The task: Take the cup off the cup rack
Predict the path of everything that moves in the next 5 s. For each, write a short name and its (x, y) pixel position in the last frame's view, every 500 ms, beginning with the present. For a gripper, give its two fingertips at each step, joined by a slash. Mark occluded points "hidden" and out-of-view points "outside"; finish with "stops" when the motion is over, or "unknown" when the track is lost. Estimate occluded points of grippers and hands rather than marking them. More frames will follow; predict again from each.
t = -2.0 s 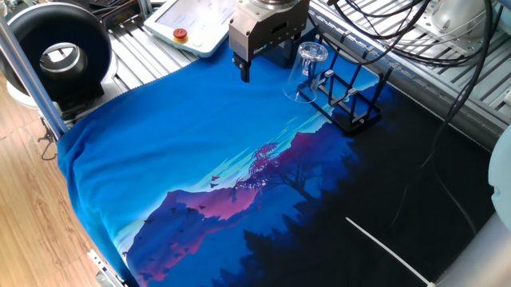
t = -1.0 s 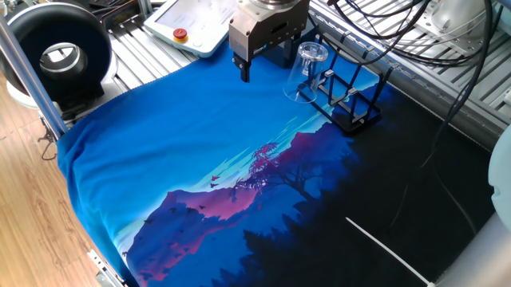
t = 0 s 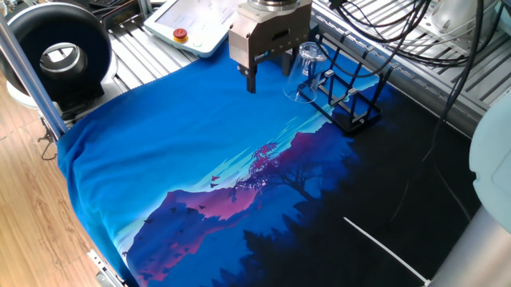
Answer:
gripper: (270, 84)/(272, 83) (270, 85)/(273, 84) (278, 80)/(280, 78) (285, 78)/(287, 76) (283, 78)/(286, 76) (281, 77)/(283, 76) (280, 78)/(282, 76) (282, 77)/(284, 75) (287, 74)/(289, 73) stops

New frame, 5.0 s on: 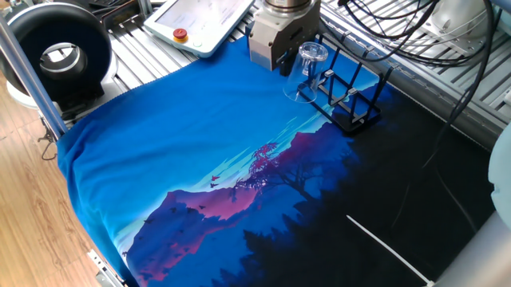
gripper: (286, 75)/(288, 73) (283, 87)/(285, 85) (275, 100)/(277, 98) (275, 90)/(277, 88) (284, 78)/(286, 76) (288, 77)/(290, 76) (298, 80)/(301, 79) (291, 87)/(293, 85) (287, 71)/(291, 66) (287, 63)/(295, 52) (287, 62)/(302, 47)

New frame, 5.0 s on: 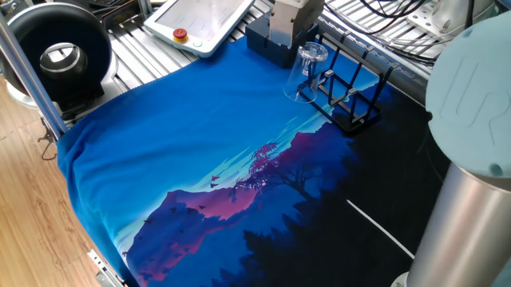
gripper: (288, 62)/(302, 47) (286, 55)/(292, 45) (280, 42)/(283, 28) (295, 55)/(290, 35) (308, 56)/(300, 37) (315, 60)/(303, 41) (318, 61)/(304, 42) (314, 64)/(301, 46) (316, 63)/(303, 45) (312, 64)/(302, 50) (312, 65)/(303, 52)

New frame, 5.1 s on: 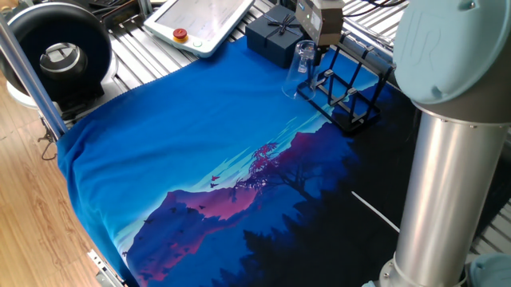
clear glass cup: (300, 70) (302, 70) (304, 69) (306, 68) (307, 67) (308, 64) (309, 61) (311, 57) (311, 55) (311, 52) (313, 49)
gripper: (312, 65)/(303, 52) (309, 60)/(307, 56) (310, 59)/(309, 57) (310, 56)/(309, 54) (311, 55)/(310, 54) (313, 52)/(312, 51) (315, 47)/(315, 46) (318, 45)/(317, 43) (318, 42)/(318, 41) (319, 39)/(318, 38) (321, 33)/(321, 32)

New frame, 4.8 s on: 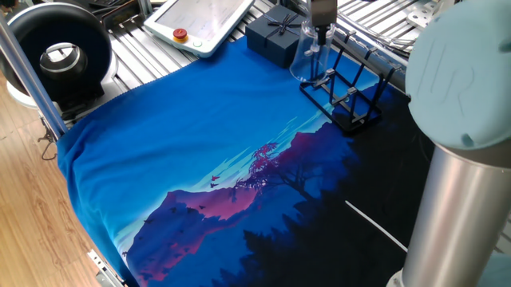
clear glass cup: (311, 51) (316, 45) (321, 42) (319, 43) (322, 46) (319, 51) (314, 55) (305, 61) (300, 63) (299, 63) (292, 63)
gripper: (319, 37)/(319, 35) (325, 31)/(324, 29) (331, 25)/(330, 23) (330, 25)/(330, 23) (330, 27)/(330, 25) (328, 32)/(328, 30) (322, 38)/(322, 37) (314, 45)/(314, 43) (307, 48)/(308, 46) (309, 46)/(310, 45) (301, 48)/(302, 46)

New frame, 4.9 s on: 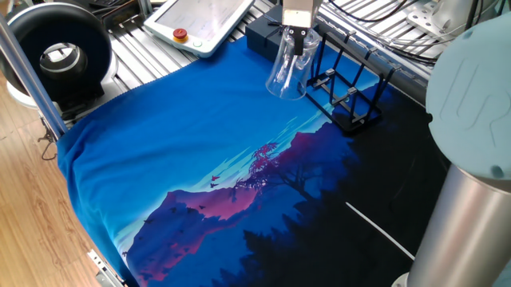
clear glass cup: (292, 64) (289, 61) (287, 63) (271, 78) (255, 93) (243, 104) (232, 109) (232, 108) (252, 96) (269, 89) (275, 88)
gripper: (301, 48)/(302, 46) (298, 45)/(299, 44) (293, 49)/(294, 47) (269, 62)/(271, 61) (256, 80)/(258, 78) (243, 94)/(245, 92) (232, 98)/(234, 97) (233, 95)/(235, 93) (253, 84)/(255, 82) (270, 79)/(271, 77) (275, 80)/(276, 78)

